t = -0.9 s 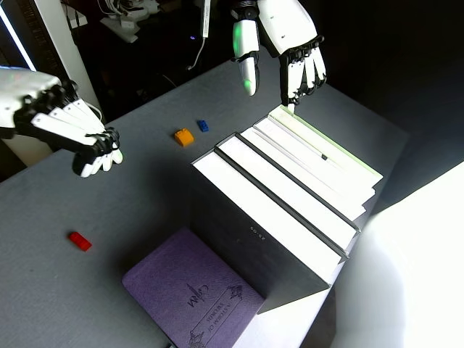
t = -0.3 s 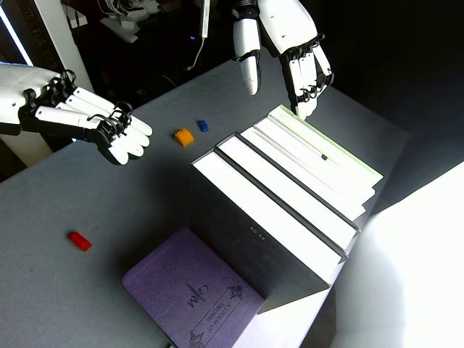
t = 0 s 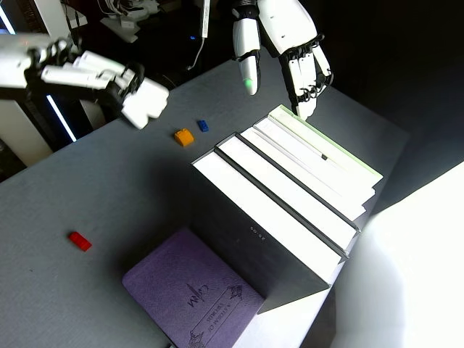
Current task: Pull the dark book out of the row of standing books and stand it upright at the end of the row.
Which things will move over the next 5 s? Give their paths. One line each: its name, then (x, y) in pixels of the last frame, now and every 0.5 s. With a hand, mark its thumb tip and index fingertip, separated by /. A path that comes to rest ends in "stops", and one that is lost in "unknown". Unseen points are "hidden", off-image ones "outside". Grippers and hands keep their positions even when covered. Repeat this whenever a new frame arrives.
thick black hardcover book: (262, 220) (262, 220) (262, 220) (262, 220) (262, 220) (251, 206) (237, 187) (221, 172) (205, 167) (197, 173) (195, 179)
left robot hand: (116, 83)/(166, 94) (150, 42)/(209, 36) (208, 65)/(236, 15) (222, 88)/(267, 79) (215, 111)/(271, 129) (195, 103)/(246, 122) (170, 86)/(217, 101) (149, 77)/(191, 89) (131, 87)/(169, 102) (115, 108)/(151, 125) (108, 107)/(143, 125)
right robot hand: (252, 94)/(303, 119) (247, 93)/(310, 117) (246, 93)/(313, 117) (246, 93)/(311, 118) (246, 94)/(309, 119) stops

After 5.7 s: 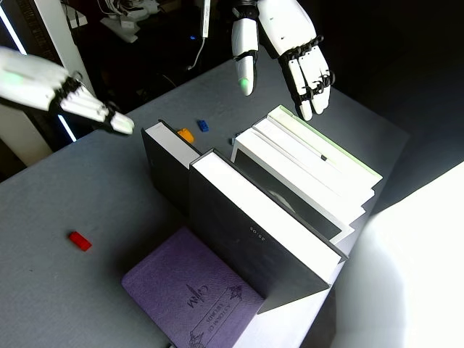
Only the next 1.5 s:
left robot hand: (98, 105)/(132, 125) (91, 47)/(134, 77) (94, 83)/(126, 112) (84, 109)/(99, 152)
right robot hand: (247, 94)/(307, 120) (247, 94)/(301, 119) (249, 96)/(296, 116) (250, 95)/(275, 111)

